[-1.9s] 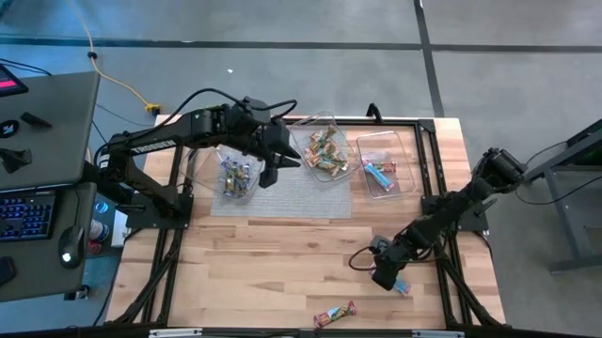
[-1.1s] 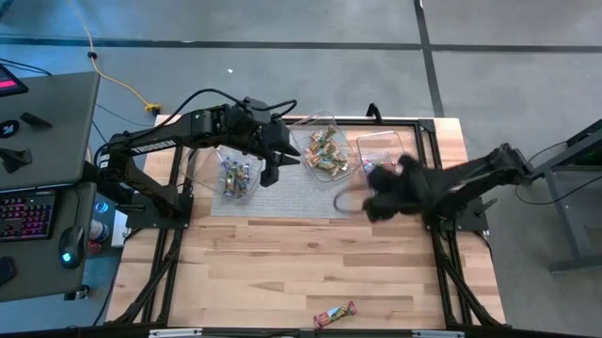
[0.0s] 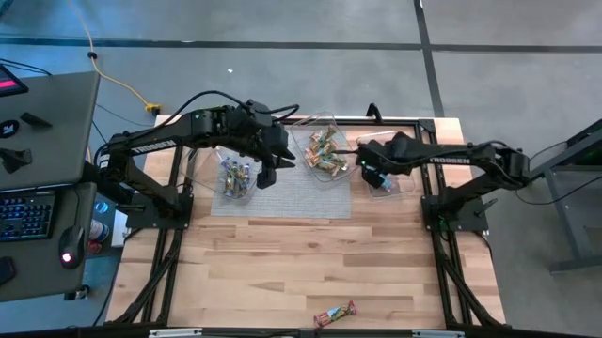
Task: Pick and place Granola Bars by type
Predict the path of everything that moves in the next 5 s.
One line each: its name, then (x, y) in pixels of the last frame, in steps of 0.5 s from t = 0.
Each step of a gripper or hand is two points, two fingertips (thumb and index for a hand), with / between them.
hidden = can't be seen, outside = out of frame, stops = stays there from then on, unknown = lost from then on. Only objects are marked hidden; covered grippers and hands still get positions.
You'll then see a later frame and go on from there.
pink granola bar: (335, 315) (335, 315) (335, 315) (335, 315) (335, 314) (334, 314) (337, 307) (344, 287) (366, 225) (375, 184) (385, 154)
robot's left gripper: (295, 159)/(295, 165) (295, 159)/(295, 165) (293, 160)/(293, 166) (292, 161)/(292, 167) (291, 162)/(291, 168) (291, 163)/(291, 169) (292, 171)/(292, 177) (292, 172)/(292, 178) (285, 172)/(285, 178) (280, 172)/(280, 178) (277, 173)/(277, 179)
robot's right gripper: (383, 160)/(386, 155) (367, 162)/(371, 153) (340, 245)/(336, 231) (337, 300)/(333, 288) (338, 322)/(333, 306) (341, 322)/(336, 307) (340, 317)/(339, 314) (346, 291)/(345, 288) (372, 222)/(372, 219) (381, 182)/(382, 180) (394, 153)/(395, 150)

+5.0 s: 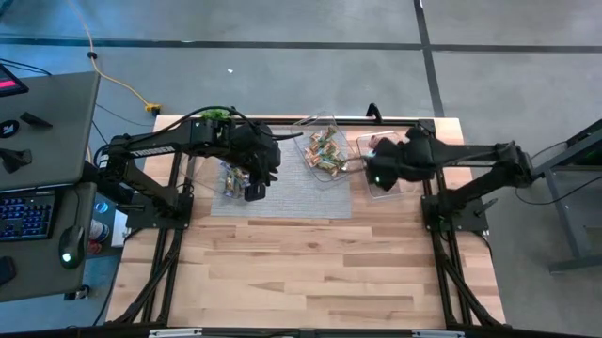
pink granola bar: (385, 154) (382, 158) (380, 163) (380, 166) stops
robot's left gripper: (277, 173)/(277, 179) (274, 174)/(274, 180) (273, 174)/(273, 180) (273, 174)/(273, 180) (267, 176)/(267, 181) (237, 156)/(238, 162) (241, 168)/(241, 174) (233, 175)/(233, 181) (238, 186)/(238, 192) (241, 192)/(240, 198) (242, 196)/(241, 202)
robot's right gripper: (394, 153)/(395, 150) (392, 152)/(394, 150) (386, 157)/(388, 156) (385, 162)/(390, 158) (385, 150)/(393, 143) (389, 150)/(393, 143) (386, 197)/(384, 188) (390, 204)/(387, 195) (388, 207)/(384, 198) (386, 202)/(383, 193) (386, 202)/(384, 193)

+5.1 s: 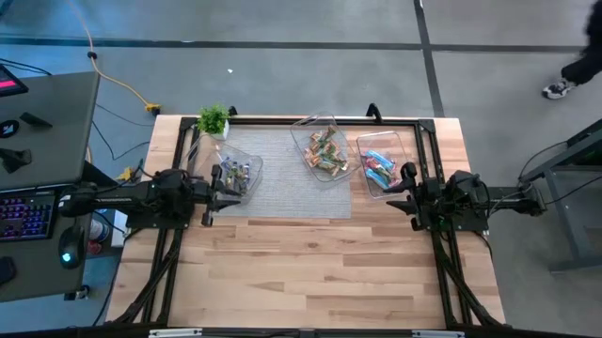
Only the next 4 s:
hand of person in gray on the right: outside outside (561, 42)/(565, 47) (490, 61)/(493, 67) (420, 31)/(423, 38) (363, 37)/(366, 43) (304, 40)/(307, 47) (257, 38)/(260, 45) (234, 44)/(237, 51)
hand of person in gray on the left: outside outside outside outside (397, 9)/(394, 14) (347, 12)/(345, 17) (296, 20)/(294, 25) (240, 25)/(238, 31) (216, 31)/(214, 36)
hand with black sleeve: outside outside outside outside outside outside outside (35, 264)/(46, 248) (47, 256)/(59, 239)

